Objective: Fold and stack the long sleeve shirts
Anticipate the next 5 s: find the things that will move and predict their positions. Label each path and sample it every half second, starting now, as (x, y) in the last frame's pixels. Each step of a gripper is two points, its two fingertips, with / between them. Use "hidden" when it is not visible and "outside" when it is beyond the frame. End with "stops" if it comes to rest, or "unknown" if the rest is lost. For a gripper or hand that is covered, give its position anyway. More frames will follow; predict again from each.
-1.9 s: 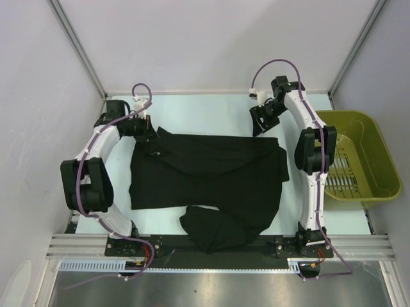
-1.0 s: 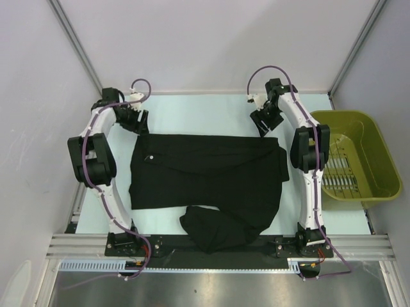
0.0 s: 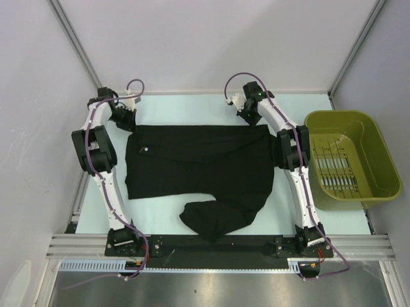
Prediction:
black long sleeve shirt: (205, 171) (202, 164) (202, 164) (202, 164) (202, 164) (202, 161) (204, 154) stops
robot's left gripper: (137, 132)/(137, 132) (124, 131)/(134, 133) (136, 176)/(141, 185) (136, 196)/(140, 206) (133, 191)/(134, 195) (132, 184)/(132, 184) (132, 157)/(132, 157) (136, 152)/(136, 152) (134, 136)/(145, 150) (135, 140)/(150, 153) (129, 141)/(147, 153)
robot's right gripper: (253, 126)/(253, 126) (250, 120)/(262, 107) (268, 188)/(271, 173) (261, 197)/(260, 190) (260, 189)/(260, 189) (264, 174)/(264, 174) (259, 148)/(259, 148) (258, 147)/(258, 147) (259, 151)/(267, 137) (206, 187)/(204, 174) (217, 199)/(217, 198)

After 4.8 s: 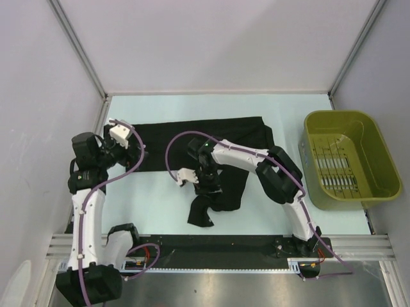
black long sleeve shirt: (204, 155) (204, 155) (204, 154) (204, 154) (202, 150) (201, 146) (201, 146) (201, 144) (201, 138) stops
robot's left gripper: (128, 140)/(147, 152) (137, 147)/(152, 156) (142, 151)/(157, 161) (140, 153)/(156, 163) (149, 154)/(164, 163) (179, 150)/(191, 156) (193, 148)/(202, 158) (203, 131)/(203, 131) (197, 83)/(197, 83) (201, 63)/(201, 63) (192, 71)/(192, 71)
robot's right gripper: (214, 200)/(210, 188) (222, 188)/(222, 188) (216, 190)/(216, 171) (205, 210)/(202, 197) (211, 169)/(211, 169) (210, 146)/(210, 146) (212, 154)/(212, 154) (215, 151)/(220, 140) (240, 128)/(244, 124) (234, 145)/(235, 144) (247, 146)/(252, 145)

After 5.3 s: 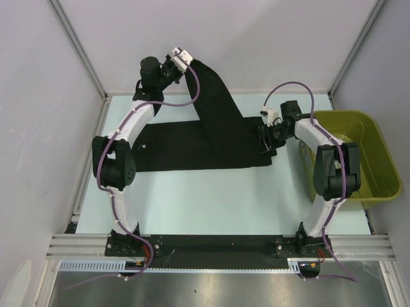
black long sleeve shirt: (202, 134) (201, 138) (200, 142) stops
robot's left gripper: (187, 61)/(187, 61) (188, 69)/(188, 69) (187, 104)/(187, 104) (167, 125)/(167, 125) (152, 143)/(153, 153) (152, 150)/(158, 153) (154, 156)/(159, 157) (149, 143)/(149, 143) (140, 139)/(145, 141) (143, 136)/(150, 141) (150, 153)/(155, 160)
robot's right gripper: (259, 152)/(266, 150) (266, 160)/(267, 160) (255, 146)/(259, 145) (248, 151)/(250, 150) (252, 151)/(255, 150) (252, 151)/(255, 150) (253, 154)/(256, 154) (255, 156)/(257, 155) (255, 154)/(257, 153) (243, 143)/(247, 141) (244, 140)/(245, 139)

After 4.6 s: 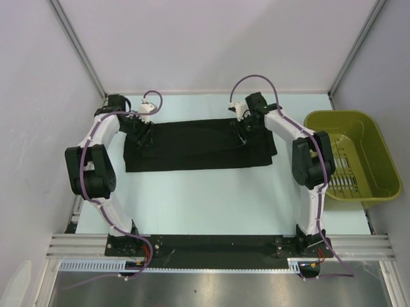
black long sleeve shirt: (200, 145) (200, 143) (201, 141) (202, 141) (205, 151) (206, 161) (203, 158) (203, 157) (208, 160) (210, 161) (211, 161)
robot's left gripper: (145, 138)/(152, 143) (153, 159)/(158, 168) (157, 170)/(159, 178) (162, 174)/(162, 174) (187, 197)/(187, 197) (187, 159)/(190, 167) (162, 156)/(168, 160) (165, 165)/(165, 165) (175, 181)/(175, 181) (173, 181)/(176, 183) (178, 169)/(181, 170)
robot's right gripper: (239, 145)/(244, 141) (244, 138)/(246, 136) (243, 128)/(246, 126) (246, 132)/(259, 121) (256, 141)/(268, 136) (262, 147)/(267, 147) (253, 135)/(257, 134) (242, 122)/(246, 120) (238, 114)/(244, 109) (248, 124)/(259, 117) (241, 138)/(246, 137)

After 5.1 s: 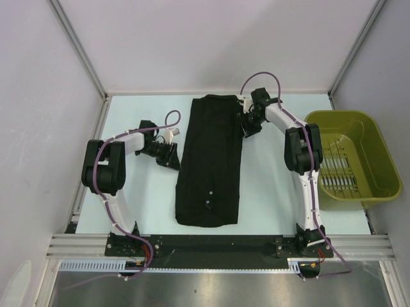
black long sleeve shirt: (211, 161) (211, 161) (216, 158) (218, 157) (218, 157) (218, 157) (218, 157) (217, 160) (218, 150) (218, 141) (218, 134)
robot's left gripper: (178, 169)/(182, 170) (179, 167)/(183, 167) (183, 166)/(186, 167) (190, 177)/(193, 181) (184, 200)/(184, 208) (184, 202)/(180, 220) (194, 205)/(189, 217) (194, 215)/(194, 215) (192, 201)/(192, 201) (199, 141)/(199, 141) (197, 136)/(198, 140)
robot's right gripper: (240, 139)/(245, 137) (239, 139)/(239, 139) (247, 133)/(247, 133) (248, 143)/(259, 140) (260, 172)/(268, 163) (249, 215)/(246, 199) (240, 214)/(237, 208) (242, 213)/(242, 213) (243, 192)/(243, 192) (237, 136)/(237, 136) (238, 140)/(240, 131)

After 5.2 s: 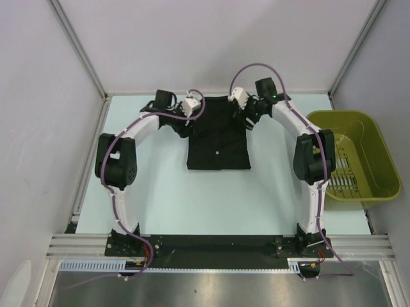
robot's left gripper: (187, 124)/(194, 134) (203, 152)/(212, 155) (203, 169)/(211, 162) (200, 161)/(208, 158) (201, 147)/(209, 144) (196, 147)/(205, 144) (196, 128)/(204, 127) (198, 138)/(202, 137) (196, 134)/(201, 132) (178, 93)/(192, 101) (206, 134)/(214, 133)
robot's right gripper: (241, 127)/(247, 114) (227, 148)/(237, 147) (225, 160)/(233, 169) (229, 157)/(237, 164) (221, 144)/(223, 145) (216, 133)/(218, 135) (220, 127)/(222, 129) (215, 126)/(217, 127) (214, 150)/(217, 151) (212, 126)/(223, 123) (220, 126)/(227, 132)

